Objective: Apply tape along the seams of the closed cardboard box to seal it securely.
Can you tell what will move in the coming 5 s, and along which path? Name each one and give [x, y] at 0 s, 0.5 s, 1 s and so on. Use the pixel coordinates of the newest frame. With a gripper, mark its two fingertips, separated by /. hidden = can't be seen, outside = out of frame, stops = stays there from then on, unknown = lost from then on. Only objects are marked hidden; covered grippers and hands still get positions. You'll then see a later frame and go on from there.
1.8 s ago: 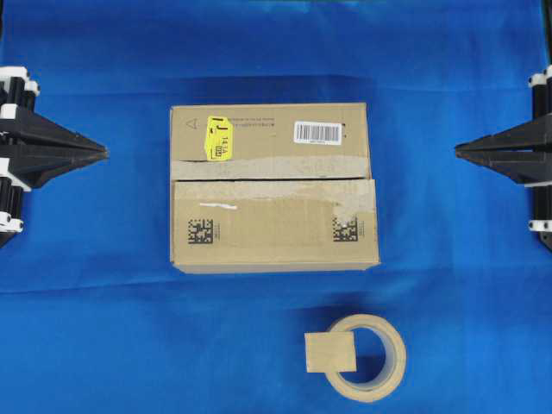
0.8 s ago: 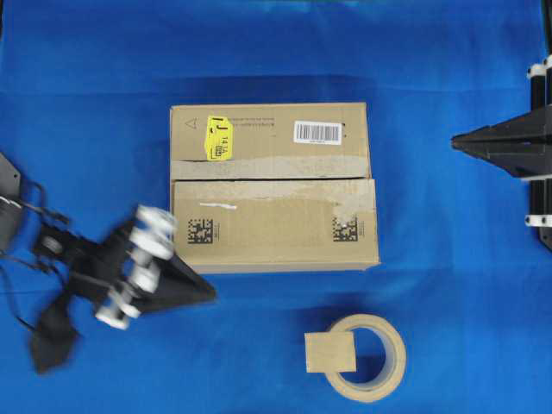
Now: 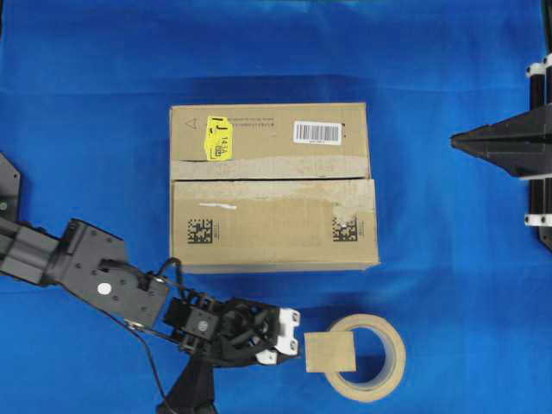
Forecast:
piece of tan tape: [330, 352] [330, 352] [330, 352] [326, 345] [320, 316] [310, 216] [290, 192] [276, 177] stops
robot's left gripper: [300, 357]/[285, 359] [330, 368]/[301, 367] [313, 366]/[310, 366] [310, 364]/[307, 364] [310, 339]/[307, 339] [302, 220]/[300, 221] [280, 193]/[278, 194] [259, 193]/[257, 194] [257, 194]/[254, 195] stops
robot's right gripper: [464, 148]/[463, 139] [459, 151]/[458, 142] [455, 153]/[454, 144] [449, 155]/[448, 146] [434, 161]/[433, 152] [421, 166]/[421, 158] [420, 167]/[419, 159] [415, 168]/[414, 160] [353, 163]/[353, 156] [277, 178]/[279, 137] [267, 185]/[270, 149]

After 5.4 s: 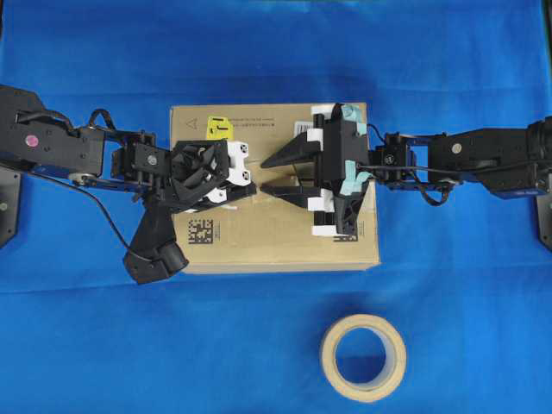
robot's left gripper: [254, 194]/[251, 195] [254, 192]/[251, 194] [267, 181]/[242, 193] [272, 180]/[238, 193] [266, 180]/[229, 192] [265, 178]/[229, 191] [269, 161]/[245, 188] [273, 173]/[272, 181] [278, 181]/[277, 184] [273, 180]/[272, 183] [241, 163]/[241, 166]
robot's right gripper: [265, 193]/[267, 160] [270, 194]/[272, 163] [270, 194]/[272, 163] [271, 195]/[273, 164] [271, 195]/[274, 164] [273, 195]/[275, 164] [297, 185]/[299, 151] [286, 155]/[286, 148] [259, 172]/[260, 166] [266, 179]/[267, 173] [290, 182]/[291, 176]

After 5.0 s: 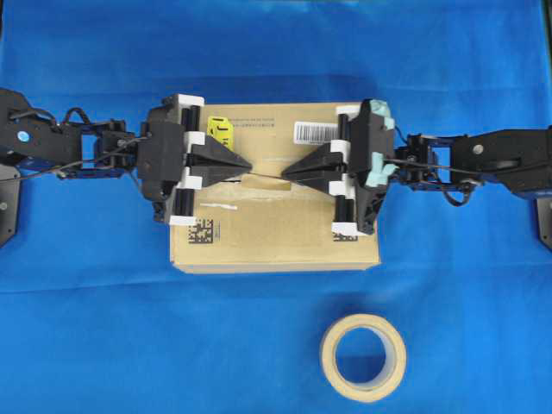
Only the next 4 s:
robot's left gripper: [241, 163]/[241, 166] [256, 177]/[255, 181] [268, 183]/[268, 187] [270, 189]/[269, 193] [234, 188]/[233, 192] [218, 170]/[218, 174] [125, 165]/[124, 170] [79, 175]/[78, 180] [80, 177]/[79, 181]
robot's right gripper: [291, 182]/[291, 176] [297, 176]/[297, 170] [261, 180]/[262, 174] [266, 189]/[266, 183] [299, 194]/[299, 188] [332, 175]/[332, 168] [443, 169]/[443, 161] [473, 182]/[472, 175] [467, 185]/[466, 178]

